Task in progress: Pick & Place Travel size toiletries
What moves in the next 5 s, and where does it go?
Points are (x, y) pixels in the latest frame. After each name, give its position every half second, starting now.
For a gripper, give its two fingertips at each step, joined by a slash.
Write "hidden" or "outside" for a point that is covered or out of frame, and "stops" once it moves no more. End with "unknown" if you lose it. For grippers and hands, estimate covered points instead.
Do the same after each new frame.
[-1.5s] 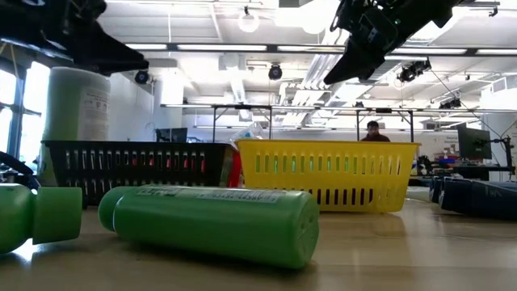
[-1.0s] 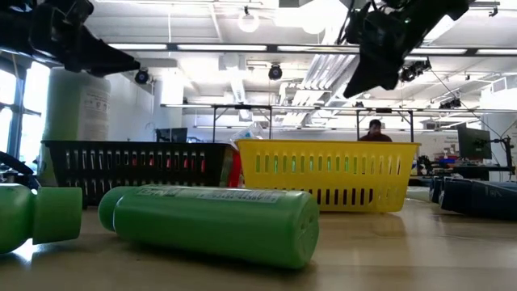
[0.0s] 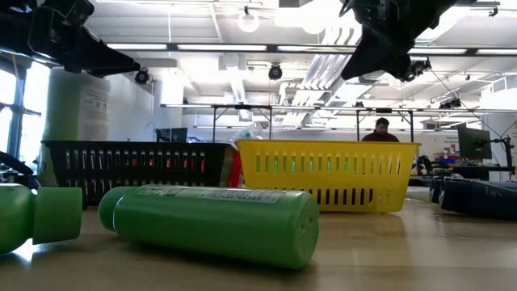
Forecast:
dark blue bottle: (477, 192) (477, 192) (477, 192) (477, 192) (477, 192) (477, 192) (477, 192) (477, 192) (478, 192) (479, 192) (492, 184)
robot's right gripper: (343, 78)/(343, 78) (362, 61)/(362, 61) (431, 95)/(431, 95) (450, 102)/(450, 104) (440, 100)/(443, 112) (488, 146)/(488, 152) (484, 182)/(478, 185) (486, 197)/(480, 196) (492, 216)/(485, 211) (492, 207)/(487, 206) (515, 207)/(511, 207)

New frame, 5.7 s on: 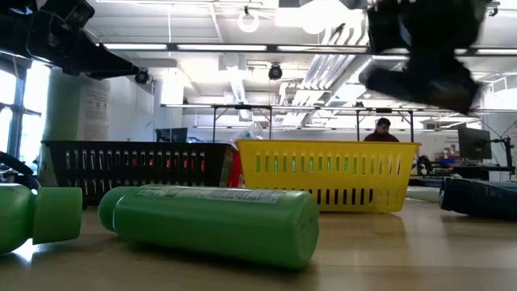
dark blue bottle: (420, 89) (365, 98) (346, 110) (330, 155) (318, 183) stops
robot's right gripper: (405, 89)/(407, 101) (321, 69)/(323, 81) (328, 104)/(329, 116) (328, 108)/(330, 124) (337, 86)/(337, 112) (360, 75)/(360, 83) (378, 102)/(378, 102) (323, 86)/(323, 86) (310, 104)/(310, 104) (317, 120)/(317, 120) (396, 151)/(396, 151)

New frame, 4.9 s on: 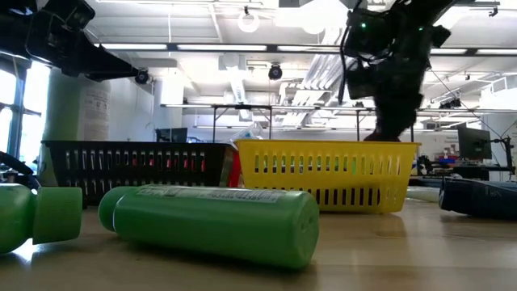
toothbrush in clear wrapper: (418, 193) (418, 193) (418, 193) (418, 193) (418, 193) (418, 193) (419, 191) (411, 177) (363, 128) (291, 65) (244, 63)
robot's right gripper: (382, 149)/(382, 149) (401, 152)/(402, 154) (398, 155)/(404, 159) (396, 162)/(403, 166) (403, 190)/(408, 190) (404, 199)/(408, 198) (406, 198)/(407, 198) (409, 184)/(410, 184) (377, 138)/(378, 138) (289, 63)/(290, 64) (246, 69)/(246, 70)

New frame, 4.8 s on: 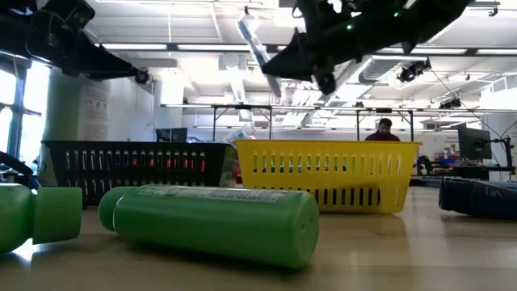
toothbrush in clear wrapper: (260, 58) (219, 69) (196, 89) (195, 110) hidden hidden hidden hidden hidden hidden hidden
robot's right gripper: (264, 71)/(264, 72) (214, 79)/(214, 80) (204, 97)/(205, 98) (201, 118)/(202, 119) (202, 122)/(208, 127) (205, 120)/(210, 126) (228, 95)/(231, 100) (226, 96)/(226, 96) (220, 120)/(220, 120) (221, 125)/(221, 125) (220, 144)/(220, 144)

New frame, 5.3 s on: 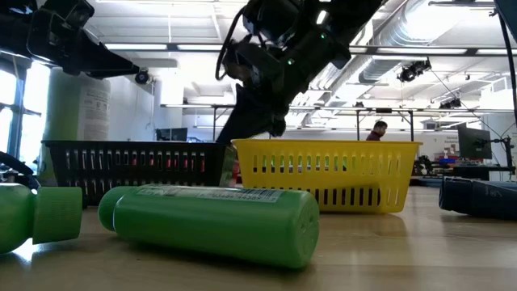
toothbrush in clear wrapper: hidden hidden hidden hidden hidden (233, 127) (278, 116) (263, 123) (247, 134) (238, 140) (240, 139)
robot's right gripper: (221, 141)/(221, 141) (213, 129)/(214, 130) (219, 138)/(224, 142) (225, 147)/(229, 150) (227, 145)/(227, 145) (274, 101)/(274, 101) (313, 82)/(313, 82) (293, 88)/(293, 88) (269, 126)/(269, 126) (256, 124)/(256, 124) (254, 112)/(256, 115)

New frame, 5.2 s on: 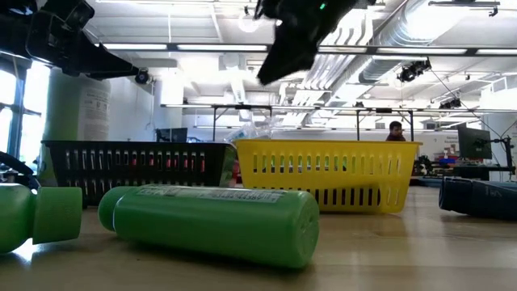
robot's right gripper: (261, 78)/(263, 83) (295, 48)/(296, 53) (308, 56)/(308, 60) (359, 77)/(360, 81) (385, 78)/(388, 83) (406, 63)/(410, 76) (434, 84)/(431, 99) (460, 130)/(453, 143) (462, 175)/(453, 182) (459, 210)/(451, 209) (454, 210)/(450, 209)

